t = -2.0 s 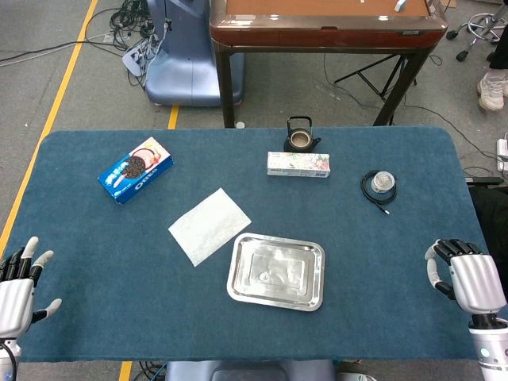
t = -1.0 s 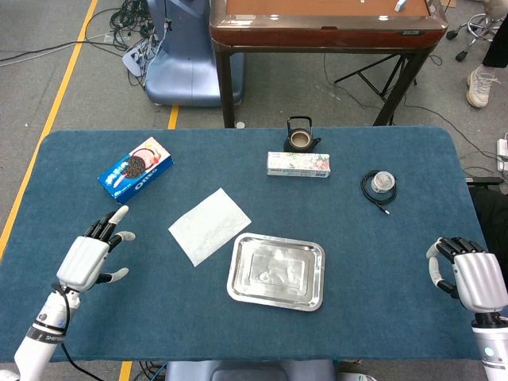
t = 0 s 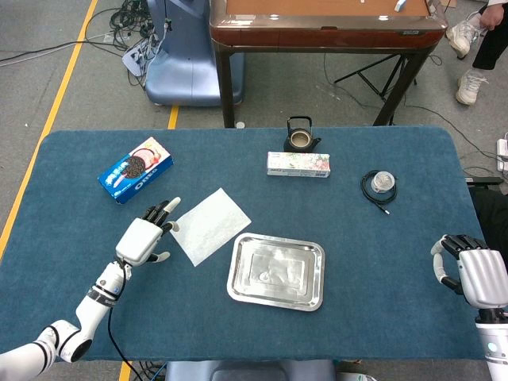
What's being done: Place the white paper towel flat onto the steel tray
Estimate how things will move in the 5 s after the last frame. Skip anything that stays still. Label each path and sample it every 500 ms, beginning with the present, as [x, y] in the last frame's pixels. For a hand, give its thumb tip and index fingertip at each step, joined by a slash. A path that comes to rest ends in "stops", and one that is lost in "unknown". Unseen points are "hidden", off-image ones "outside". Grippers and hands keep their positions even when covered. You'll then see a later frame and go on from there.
white paper towel: [210, 227] [210, 227] [210, 227] [210, 227] [210, 227] [210, 227] [213, 226] [215, 226] [218, 225] [220, 222] [221, 221]
left robot hand: [168, 254]/[177, 229] [171, 256]/[182, 228] [173, 255]/[184, 228] [172, 255]/[183, 228] [175, 254]/[187, 227] [181, 253]/[192, 226] [188, 252]/[198, 227] [193, 254]/[201, 231] [197, 253]/[205, 233] [198, 249]/[206, 233] [200, 246]/[207, 235]

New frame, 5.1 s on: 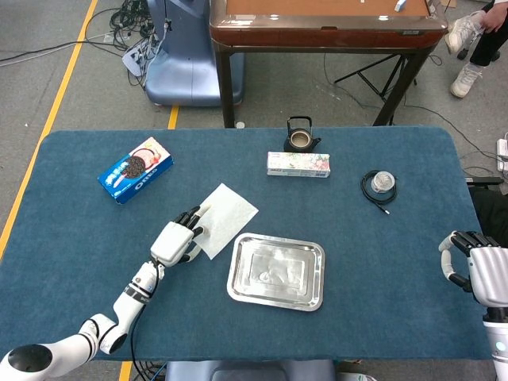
white paper towel: [221, 221] [220, 221] [220, 222] [228, 236] [239, 262] [249, 273] [259, 274] [265, 277] [271, 276] [277, 276] [283, 274]
left robot hand: [200, 245]/[207, 235] [199, 244]/[206, 238] [199, 242]/[204, 238] [206, 244]/[210, 240] [217, 263]/[222, 260] [226, 279]/[231, 276] [231, 282]/[237, 280] [234, 280]/[240, 280] [236, 280]/[245, 269] [241, 282]/[254, 257] [244, 275]/[257, 249]

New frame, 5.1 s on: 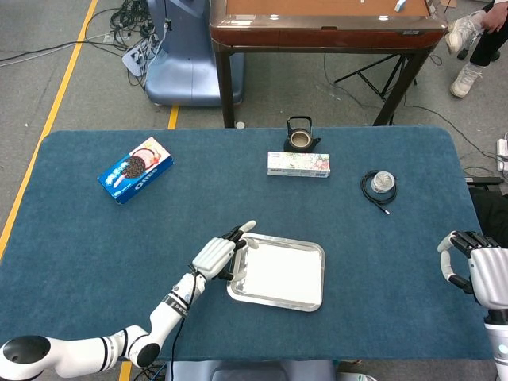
left robot hand: [245, 273]/[257, 247] [248, 264]/[259, 238] [240, 261]/[251, 236] [233, 264]/[249, 239] [238, 275]/[261, 252] [245, 284]/[273, 265] [244, 284]/[270, 266] [244, 283]/[269, 265] [242, 283]/[267, 267] [239, 283]/[262, 266] [234, 282]/[257, 266]
right robot hand: [444, 252]/[439, 250] [444, 252]/[438, 250] [442, 252]/[436, 251] [439, 254]/[433, 252] [440, 253]/[434, 251] [443, 251]/[437, 248] [453, 247]/[448, 245] [475, 245]/[470, 243] [491, 244]/[485, 242] stops

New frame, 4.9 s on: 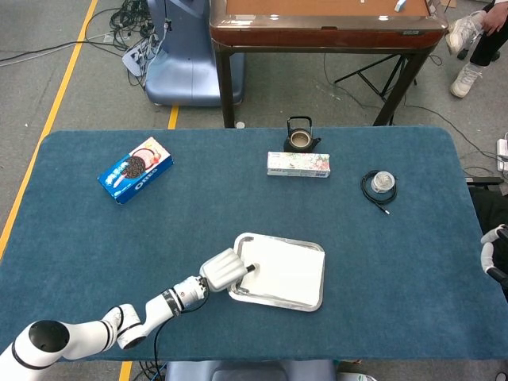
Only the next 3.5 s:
left robot hand: [235, 283]/[258, 266] [230, 280]/[252, 265] [227, 281]/[249, 266] [225, 282]/[247, 267] [219, 275]/[242, 259] [197, 258]/[219, 238] [142, 244]/[157, 218] [74, 264]/[80, 235]
right robot hand: [487, 244]/[483, 241] [484, 244]/[479, 241] [480, 245]/[475, 243] [474, 248]/[469, 245] [473, 248]/[468, 245] [471, 248]/[466, 245] [466, 247]/[461, 245] [461, 247]/[456, 244]

